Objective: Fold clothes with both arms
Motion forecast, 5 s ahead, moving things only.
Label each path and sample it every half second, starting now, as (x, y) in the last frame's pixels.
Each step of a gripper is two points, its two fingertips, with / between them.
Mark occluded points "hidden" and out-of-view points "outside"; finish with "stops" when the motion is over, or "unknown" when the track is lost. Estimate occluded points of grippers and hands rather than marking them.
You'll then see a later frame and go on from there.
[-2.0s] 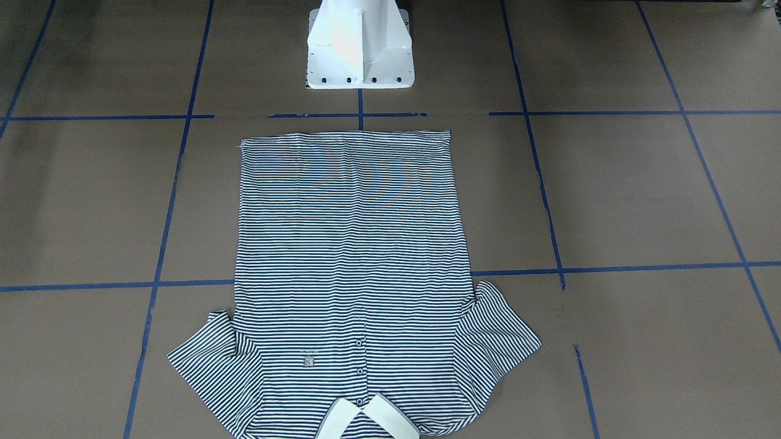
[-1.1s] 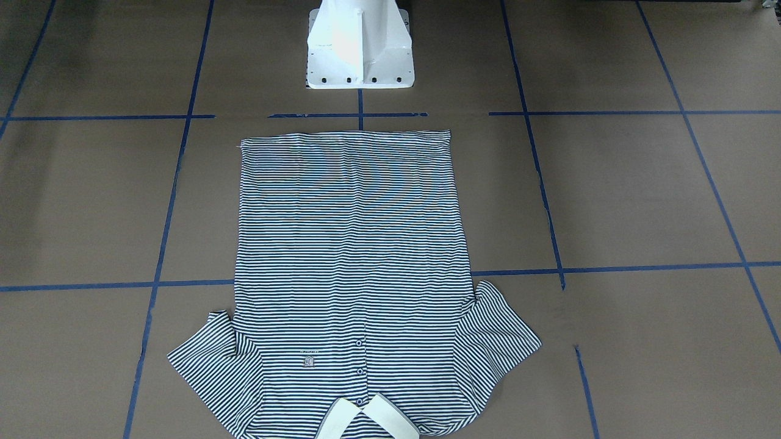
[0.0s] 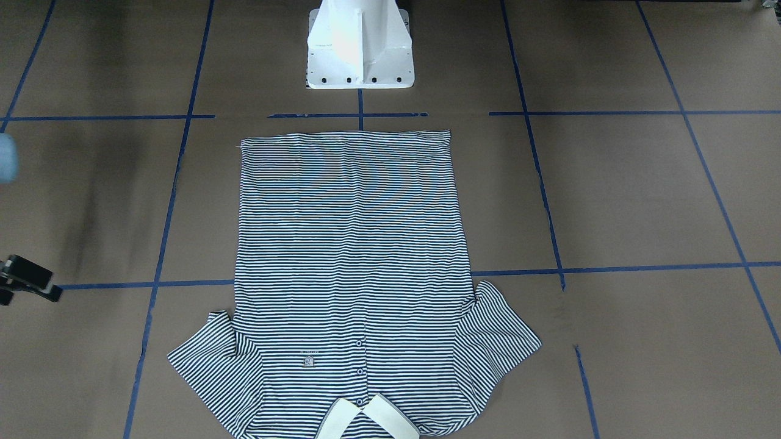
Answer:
robot's left gripper: outside outside outside outside outside outside outside outside (723, 178)/(682, 162) (606, 229)/(563, 220) (568, 311)/(524, 312)
robot's right gripper: (58, 296)/(13, 299) (183, 340)/(144, 331) (200, 349)/(168, 338) (188, 355)/(161, 346) (177, 354)/(173, 353) (214, 351)/(214, 351) (277, 354)/(277, 354) (281, 375)/(281, 375) (299, 378)/(280, 373) (290, 336)/(245, 329) (251, 289)/(207, 286)

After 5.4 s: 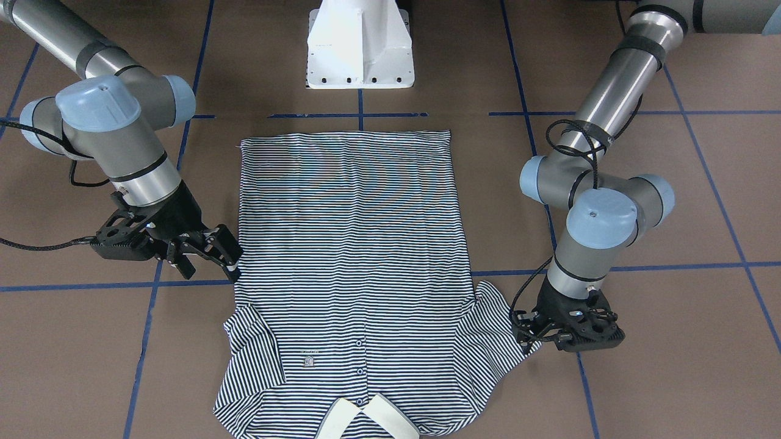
robot's left gripper: (558, 348)/(523, 351) (546, 349)/(522, 351) (539, 347)/(522, 349) (511, 348)/(510, 348) (464, 336)/(464, 336) (432, 342)/(431, 342) (425, 350)/(424, 350) (429, 328)/(398, 332) (407, 268)/(374, 265) (428, 204)/(397, 196) (430, 198)/(400, 190)
robot's right gripper: (236, 280)/(194, 277) (232, 279)/(190, 276) (232, 280)/(190, 276) (233, 281)/(191, 277) (237, 281)/(195, 277) (238, 282)/(197, 278) (238, 286)/(197, 282) (248, 278)/(207, 273) (268, 216)/(233, 207) (273, 155)/(245, 147) (261, 153)/(237, 144)

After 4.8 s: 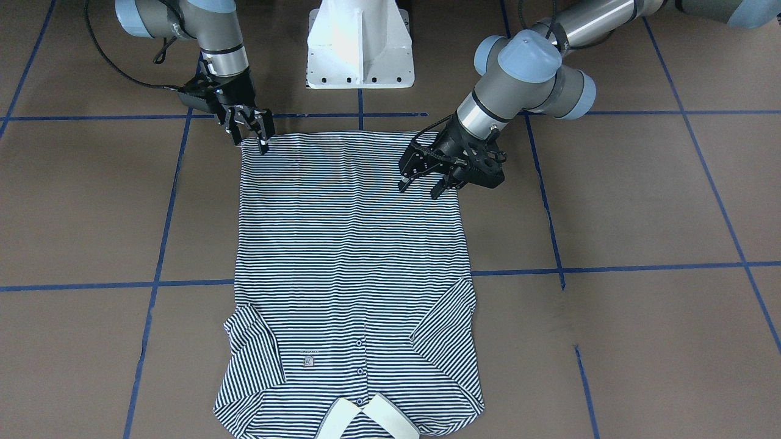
robot's left gripper: (430, 199)/(400, 191) (430, 197)/(400, 190) (430, 198)/(400, 190) (429, 197)/(400, 190) (428, 197)/(399, 190) (428, 196)/(398, 189) (424, 193)/(395, 187) (434, 160)/(407, 159) (463, 139)/(439, 140) (459, 135)/(437, 136) (450, 136)/(441, 137)
robot's right gripper: (265, 153)/(240, 144) (259, 153)/(236, 143) (256, 152)/(237, 143) (254, 150)/(235, 142) (252, 148)/(238, 142) (251, 139)/(250, 139) (252, 137)/(251, 137) (249, 131)/(248, 131) stops

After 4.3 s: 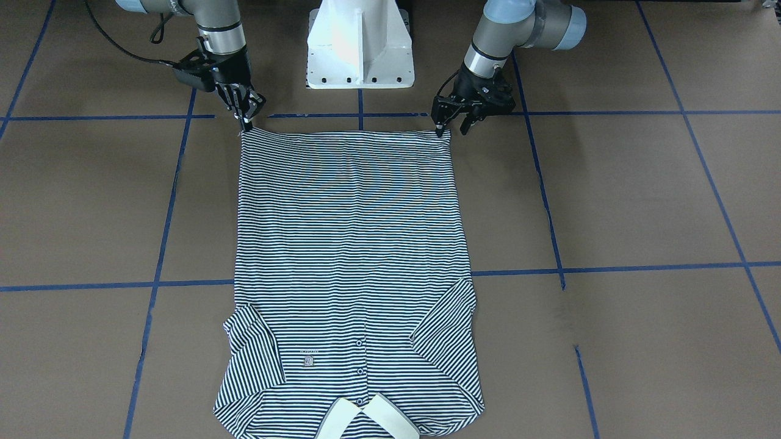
striped polo shirt: (350, 296) (350, 296) (350, 296) (350, 296) (350, 296) (350, 296) (350, 296) (350, 296) (350, 296) (347, 271) (343, 243)
robot's left gripper: (461, 136)/(438, 137) (454, 136)/(440, 137) (441, 134)/(441, 134) (442, 133)/(442, 133) (448, 137)/(441, 137) (450, 138)/(441, 138) (453, 140)/(442, 141) (451, 141)/(442, 141) (444, 139)/(444, 139) (443, 124)/(443, 124) (437, 87)/(436, 87)
robot's right gripper: (249, 130)/(248, 130) (249, 130)/(248, 130) (249, 130)/(248, 130) (249, 130)/(248, 129) (249, 129)/(249, 129) (249, 129)/(249, 129) (249, 129)/(249, 129) (249, 129)/(249, 129) (249, 129)/(249, 129) (254, 112)/(254, 112) (249, 81)/(249, 81)

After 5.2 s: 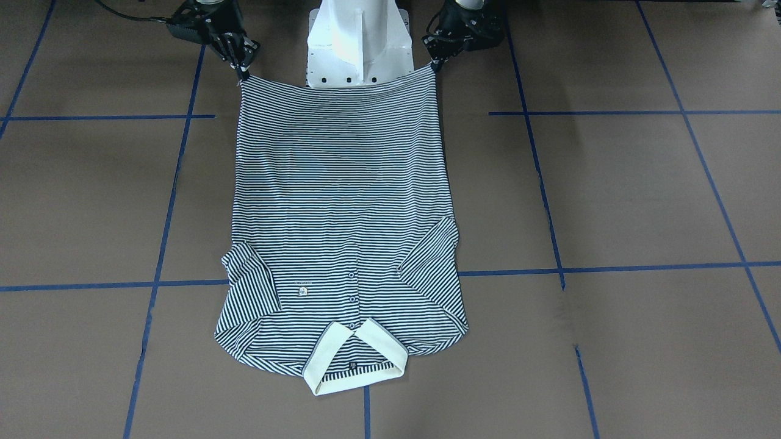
striped polo shirt: (342, 233) (344, 237) (346, 245) (347, 259) (348, 274) (349, 280) stops
robot's left gripper: (434, 72)/(434, 72) (428, 63)/(428, 63) (449, 156)/(449, 156) (475, 251)/(475, 251) (483, 296)/(483, 296) (480, 305)/(480, 306) (479, 308)/(478, 308) (471, 303)/(465, 305) (466, 294)/(451, 298) (463, 281)/(448, 284) (464, 278)/(449, 281)
robot's right gripper: (246, 79)/(246, 79) (247, 79)/(247, 79) (257, 154)/(257, 154) (234, 266)/(233, 266) (227, 324)/(226, 324) (225, 334)/(224, 334) (228, 333)/(227, 333) (227, 335)/(226, 334) (234, 336)/(219, 329) (243, 271)/(227, 265) (244, 226)/(226, 219)

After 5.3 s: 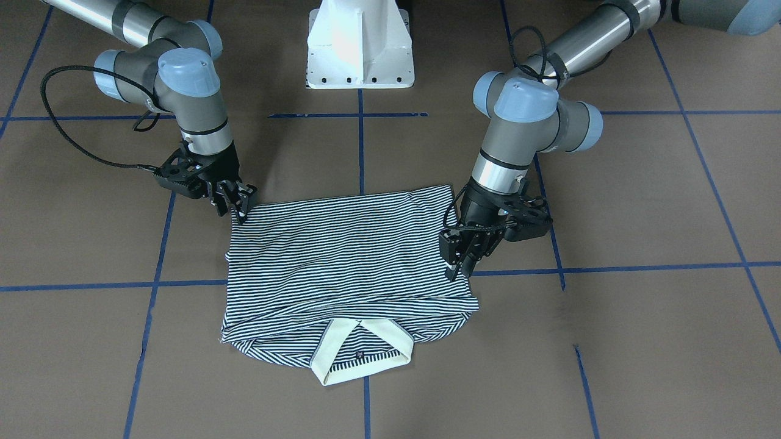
striped polo shirt: (349, 280) (340, 265) (330, 249) (320, 233) (309, 196) (297, 158) (293, 146) stops
robot's left gripper: (463, 277)/(449, 281) (463, 277)/(448, 281) (464, 277)/(449, 281) (459, 273)/(444, 276) (443, 245)/(428, 246) (414, 187)/(398, 188) (423, 152)/(403, 156) (431, 150)/(409, 155) (431, 152)/(412, 157) (423, 152)/(413, 155) (420, 155)/(419, 155)
robot's right gripper: (244, 222)/(225, 215) (245, 219)/(229, 212) (241, 211)/(241, 211) (236, 149)/(236, 148) (259, 62)/(258, 62) (269, 42)/(258, 40) (257, 93)/(227, 86) (245, 125)/(216, 115) stops

